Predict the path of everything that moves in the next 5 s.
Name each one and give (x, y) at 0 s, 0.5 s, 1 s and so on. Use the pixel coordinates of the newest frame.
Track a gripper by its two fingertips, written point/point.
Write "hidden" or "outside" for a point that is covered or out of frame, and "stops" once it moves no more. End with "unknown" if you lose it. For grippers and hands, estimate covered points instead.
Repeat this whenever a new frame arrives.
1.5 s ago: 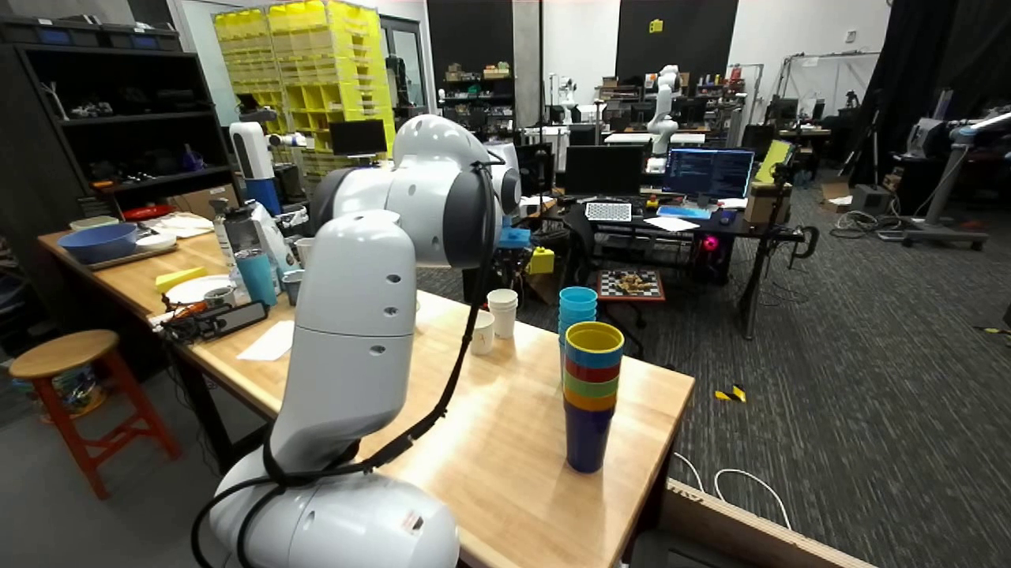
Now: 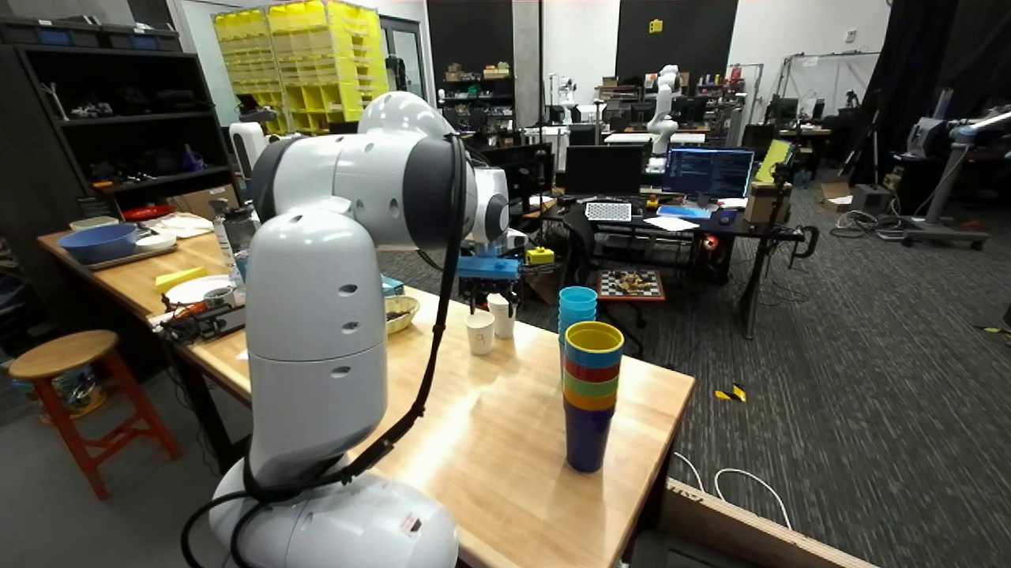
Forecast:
white paper cup: (480, 333) (480, 333) (480, 333) (480, 333) (479, 337) (479, 336) (470, 324) (471, 305) (474, 285) (481, 276) (492, 280)
gripper: (509, 315)/(475, 313) (509, 325)/(474, 321) (511, 323)/(477, 319) (508, 327)/(482, 323) (496, 335)/(490, 335) (492, 334)/(491, 334) (485, 321)/(484, 320) (479, 301)/(478, 301) (484, 279)/(483, 279) (494, 263)/(493, 263) (510, 269)/(509, 269)

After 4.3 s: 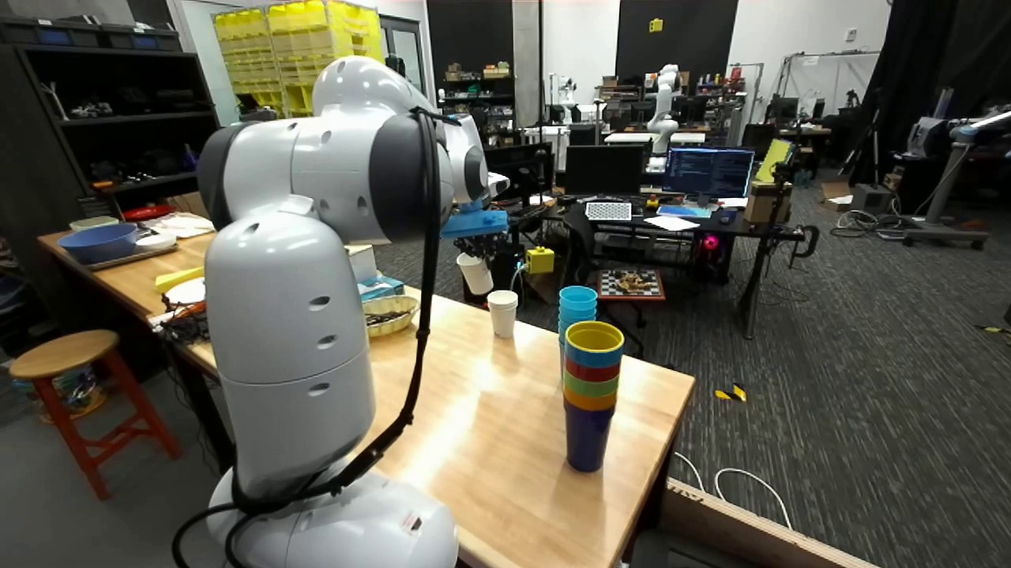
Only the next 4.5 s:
white paper cup: (475, 275) (487, 278) (498, 282) (504, 285) (501, 287) (500, 296) (502, 308) stops
gripper: (489, 268)/(488, 268) (502, 264)/(501, 264) (517, 274)/(516, 274) (518, 278)/(517, 279) (514, 281)/(513, 281) (512, 286)/(510, 286) (519, 288)/(502, 289) (516, 288)/(482, 289) (494, 300)/(458, 298) (488, 328)/(451, 323)

